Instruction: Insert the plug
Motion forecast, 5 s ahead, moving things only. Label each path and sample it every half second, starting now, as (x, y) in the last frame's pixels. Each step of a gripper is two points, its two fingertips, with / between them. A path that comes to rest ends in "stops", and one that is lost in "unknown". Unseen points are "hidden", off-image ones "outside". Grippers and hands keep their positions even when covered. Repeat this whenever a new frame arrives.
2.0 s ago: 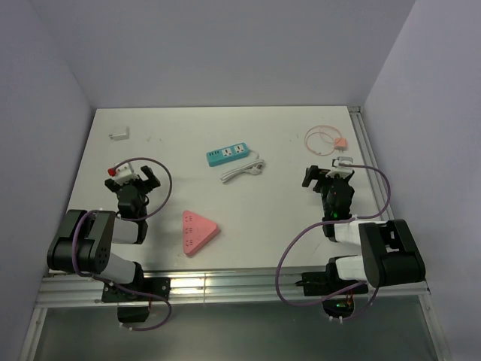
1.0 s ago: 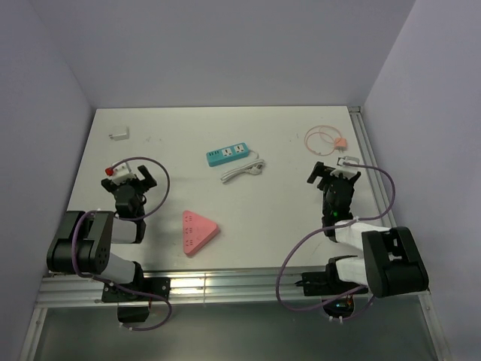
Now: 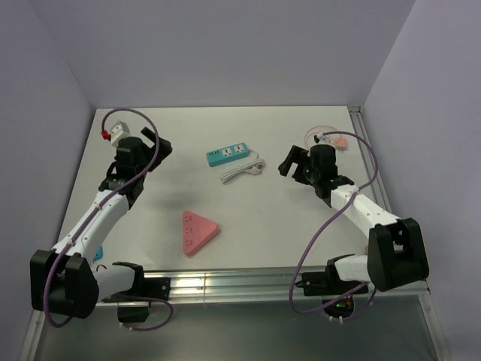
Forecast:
pink triangular power strip: (198, 232) (198, 232) (198, 232) (198, 232) (194, 232) (192, 231) (192, 230) (217, 220) (231, 215) stops
robot's left gripper: (150, 158)/(168, 142) (178, 178)/(196, 166) (165, 191)/(183, 176) (161, 196)/(179, 181) (160, 196)/(178, 181) (160, 196)/(179, 181) (162, 196)/(180, 182) (163, 195)/(181, 181) (165, 197)/(184, 183) (171, 196)/(190, 183) (177, 195)/(196, 184)
robot's right gripper: (280, 167)/(301, 174) (276, 148)/(296, 155) (228, 202)/(249, 202) (205, 226)/(221, 228) (198, 228)/(213, 231) (200, 226)/(212, 229) (206, 223)/(212, 225) (232, 214)/(238, 217) (251, 207)/(270, 214) (313, 183)/(328, 204) (349, 218)/(352, 237)

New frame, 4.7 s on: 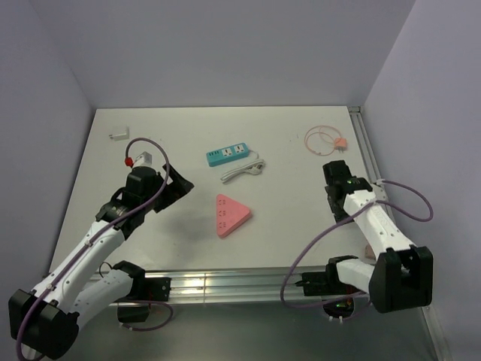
tan plug adapter: (374, 253) hidden hidden hidden hidden hidden hidden (288, 184) (260, 197) (242, 207) (242, 208)
robot's left gripper: (173, 197)/(192, 185) (179, 196)/(198, 185) (184, 195)/(203, 185) (185, 195)/(203, 184) (185, 194)/(203, 184) (186, 193)/(204, 183) (186, 195)/(203, 185) (201, 193)/(214, 187) (228, 196)/(234, 199) (228, 195)/(234, 201) (231, 204)/(238, 203)
robot's right gripper: (335, 197)/(343, 219) (355, 225)/(356, 246) (374, 235)/(371, 259) (373, 239)/(372, 259) (372, 244)/(371, 259) (371, 245)/(371, 256) (356, 217)/(359, 228) (286, 184)/(294, 190) (244, 198)/(249, 197) (246, 210)/(249, 207) (244, 213)/(249, 208)

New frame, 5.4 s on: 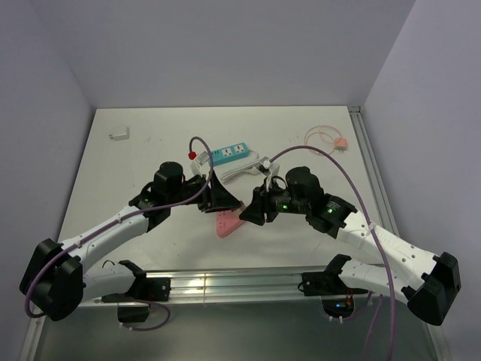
tan plug adapter: (240, 210) (240, 210) (238, 210) (237, 209) (234, 205) (231, 201) (229, 196) (227, 197) (228, 207) (230, 215) (223, 201)
robot's left gripper: (232, 206)/(240, 203) (235, 207)/(239, 204) (237, 205)/(240, 203) (234, 203)/(235, 202) (230, 197)/(231, 197) (228, 196)/(229, 196) (225, 189)/(224, 189) (220, 189)/(222, 190) (221, 203)/(226, 209) (227, 219)/(227, 219) (219, 201)/(219, 203)
robot's right gripper: (240, 216)/(246, 209) (238, 215)/(244, 208) (238, 212)/(246, 205) (238, 195)/(259, 187) (236, 201)/(250, 195) (234, 207)/(243, 201) (228, 198)/(231, 196) (226, 199)/(229, 198) (231, 217)/(233, 212) (232, 224)/(234, 219) (223, 203)/(228, 195)

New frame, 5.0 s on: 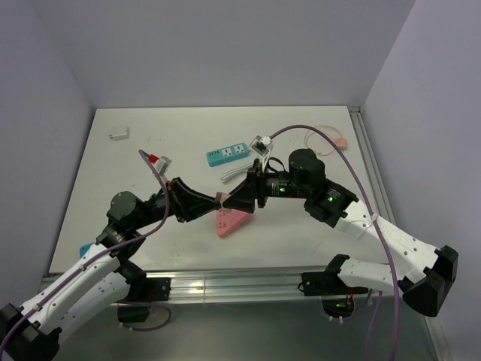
tan plug adapter: (223, 201) (217, 193) (216, 189) (216, 185) (218, 188) (222, 195) (225, 200) stops
robot's left gripper: (219, 201)/(219, 203) (214, 193)/(213, 194) (196, 184)/(205, 181) (177, 202)/(187, 195) (174, 206)/(187, 195) stops
robot's right gripper: (223, 203)/(228, 195) (216, 192)/(216, 190) (213, 170)/(218, 169) (216, 184)/(224, 183) (218, 192)/(225, 192) (219, 198)/(226, 198) (222, 199)/(230, 198) stops

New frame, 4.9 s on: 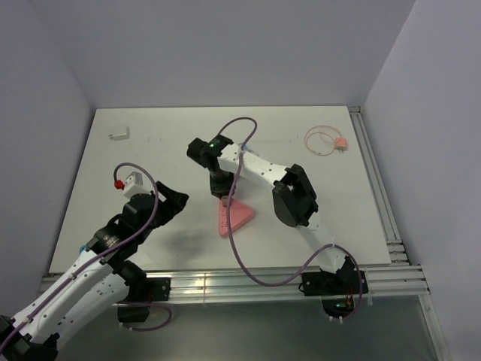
pink triangular power strip: (233, 215) (229, 213) (229, 212) (229, 211) (229, 211) (226, 206) (217, 215) stops
tan plug adapter: (225, 199) (220, 198) (220, 197) (220, 196) (220, 196) (214, 195) (202, 212) (201, 216) stops
robot's left gripper: (171, 207)/(186, 195) (168, 210)/(185, 198) (171, 209)/(189, 199) (193, 179)/(194, 178) (208, 173)/(208, 173) (218, 185)/(218, 185) (207, 203)/(207, 203) (167, 192)/(186, 175) (106, 215)/(117, 191) (98, 245)/(102, 220) (88, 251)/(91, 226)
robot's right gripper: (224, 200)/(231, 199) (210, 196)/(229, 196) (215, 188)/(239, 187) (258, 217)/(258, 217) (247, 220)/(247, 220) (242, 213)/(242, 213) (230, 203)/(230, 203) (238, 183)/(247, 184) (236, 196)/(247, 197) (239, 206)/(248, 206) (238, 208)/(246, 208)

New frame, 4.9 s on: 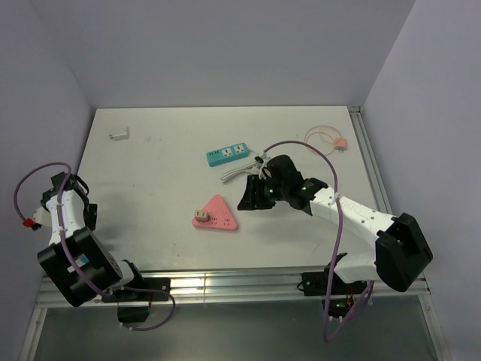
robot's left gripper: (90, 250)/(92, 225) (90, 257)/(91, 233) (97, 259)/(96, 237) (96, 253)/(94, 239) (104, 246)/(104, 235) (121, 213)/(121, 213) (101, 226)/(110, 203) (90, 238)/(98, 214) (82, 245)/(91, 222) (82, 250)/(90, 228) (84, 245)/(89, 223)

